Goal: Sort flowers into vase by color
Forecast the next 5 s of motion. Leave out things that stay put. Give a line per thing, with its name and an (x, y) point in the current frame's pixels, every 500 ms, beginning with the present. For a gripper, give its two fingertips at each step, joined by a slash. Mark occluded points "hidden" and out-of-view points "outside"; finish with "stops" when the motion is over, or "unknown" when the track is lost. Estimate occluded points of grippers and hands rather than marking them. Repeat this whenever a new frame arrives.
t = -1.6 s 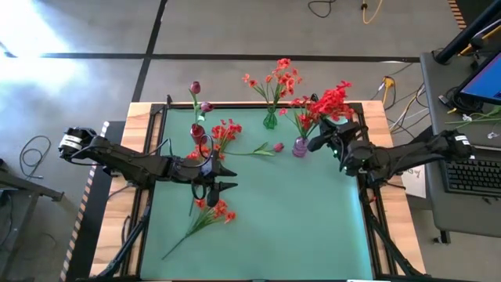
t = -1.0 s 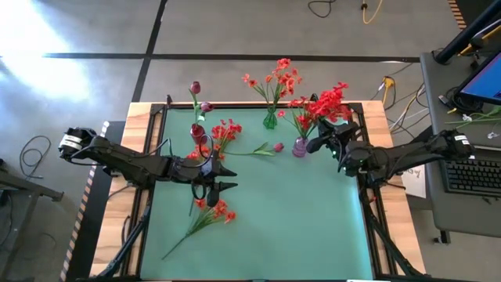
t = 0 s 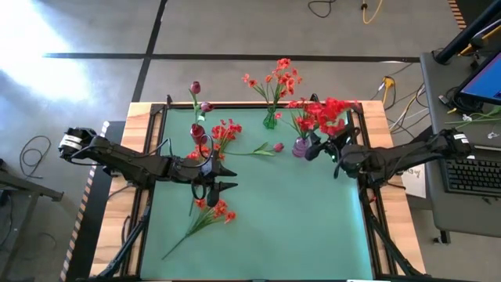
red flower bunch: (323, 121) (323, 122) (320, 123) (313, 125) (308, 127) (307, 128) (312, 126) (314, 128) (312, 128) (310, 128) (306, 128)
robot's right gripper: (308, 127)/(318, 121) (314, 121)/(315, 120) (313, 120)/(313, 120) (308, 124)/(308, 124) (304, 128)/(304, 128) (304, 128)/(304, 128) (307, 127)/(313, 123) (310, 126)/(311, 125) (310, 126)/(310, 126) (307, 127)/(307, 127) (304, 130)/(304, 130)

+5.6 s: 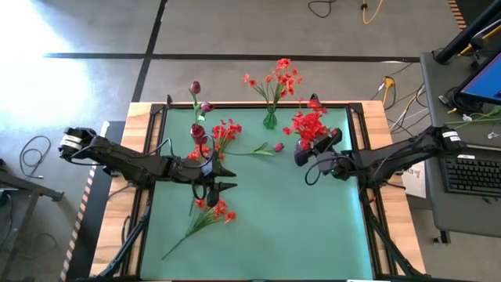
robot's left gripper: (236, 177)/(237, 185) (237, 180)/(237, 188) (236, 193)/(236, 201) (232, 194)/(232, 203) (230, 195)/(230, 204) (225, 200)/(225, 208) (212, 217)/(212, 224) (207, 221)/(208, 228) (207, 221)/(207, 228) (203, 237)/(204, 244) (199, 232)/(202, 240)
robot's right gripper: (301, 134)/(307, 130) (300, 143)/(308, 136) (298, 152)/(305, 145) (305, 149)/(312, 143) (306, 149)/(313, 143) (306, 152)/(312, 147) (309, 150)/(315, 146) (310, 156)/(315, 149) (310, 172)/(313, 163) (316, 187)/(319, 179) (318, 191)/(321, 183)

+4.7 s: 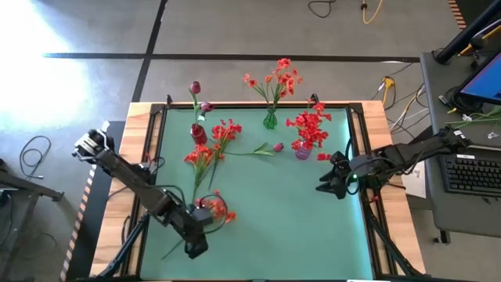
orange flower bunch: (205, 220) (205, 220) (205, 219) (208, 224) (219, 242) (246, 240) (262, 238) (263, 232) (262, 222) (261, 211) (260, 200)
robot's left gripper: (204, 237)/(206, 245) (193, 227)/(197, 234) (191, 224)/(196, 233) (195, 232)/(195, 232) (199, 250)/(199, 250) (235, 235)/(235, 235) (258, 229)/(258, 229) (259, 220)/(259, 220) (256, 215)/(256, 215) (258, 195)/(258, 195) (258, 195)/(258, 195)
robot's right gripper: (317, 188)/(320, 180) (317, 192)/(321, 184) (317, 194)/(321, 187) (319, 200)/(323, 192) (320, 202)/(324, 193) (313, 204)/(313, 193) (306, 184)/(301, 167) (299, 178)/(297, 161) (287, 192)/(286, 175) (265, 202)/(265, 184) (249, 206)/(250, 188)

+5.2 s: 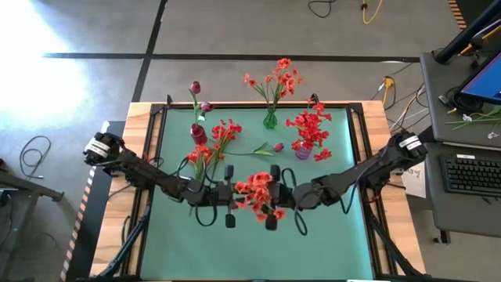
orange flower bunch: (259, 196) (261, 178) (264, 149) (268, 103) (271, 73) (270, 71) (270, 72) (269, 73) (267, 75) stops
robot's left gripper: (258, 194)/(258, 195) (251, 186)/(252, 197) (227, 169)/(228, 179) (211, 151)/(214, 161) stops
robot's right gripper: (246, 202)/(247, 190) (249, 190)/(249, 190) (248, 155)/(248, 154) (256, 96)/(256, 96) (264, 75)/(265, 75) (265, 75)/(265, 75) (266, 78)/(266, 78) (264, 79)/(264, 79) (264, 81)/(266, 80) (264, 85)/(272, 80) (265, 84)/(275, 77)

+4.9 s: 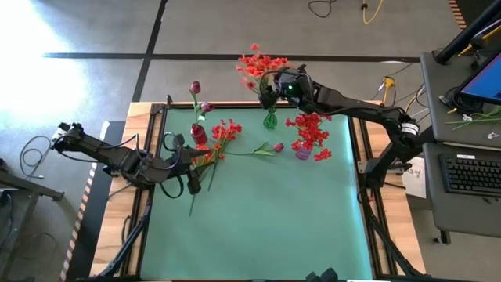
orange flower bunch: (264, 74) (263, 74) (262, 74) (264, 75) (265, 78) (266, 82) (266, 84) (266, 87) (267, 90) (267, 92) (267, 94)
robot's left gripper: (211, 152)/(214, 161) (211, 152)/(214, 161) (211, 153)/(214, 161) (211, 153)/(214, 162) (210, 153)/(214, 162) (210, 153)/(214, 162) (208, 154)/(212, 162) (210, 155)/(214, 164) (216, 165)/(220, 173) (200, 184)/(205, 189) (193, 181)/(201, 188)
robot's right gripper: (265, 84)/(276, 78) (258, 83)/(268, 75) (258, 79)/(263, 76) (263, 79)/(263, 79) (264, 84)/(264, 84) (267, 87)/(267, 87) (267, 91)/(273, 87) (268, 92)/(276, 86) (270, 92)/(279, 85) (270, 112)/(276, 102) (272, 134)/(277, 123)

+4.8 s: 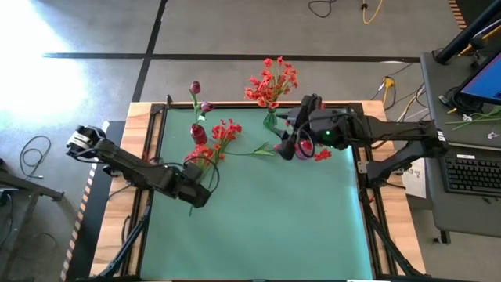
orange flower bunch: (200, 169) (200, 169) (200, 169) (202, 172) (210, 176) (234, 178) (245, 181) (265, 175) (273, 172) (272, 170) (271, 140)
robot's left gripper: (194, 183)/(201, 188) (192, 179)/(201, 186) (196, 180)/(202, 184) (197, 182)/(197, 182) (195, 188)/(195, 188) (220, 187)/(220, 187) (236, 185)/(236, 185) (256, 181)/(256, 181) (262, 177)/(262, 177) (260, 173)/(260, 175) (243, 166)/(246, 177)
robot's right gripper: (270, 127)/(276, 116) (275, 140)/(280, 129) (277, 147)/(281, 136) (278, 159)/(282, 147) (281, 175)/(283, 162) (277, 194)/(278, 182) (267, 191)/(268, 178) (264, 189)/(264, 171) (258, 187)/(260, 167) (254, 177)/(255, 174) (258, 149)/(258, 149)

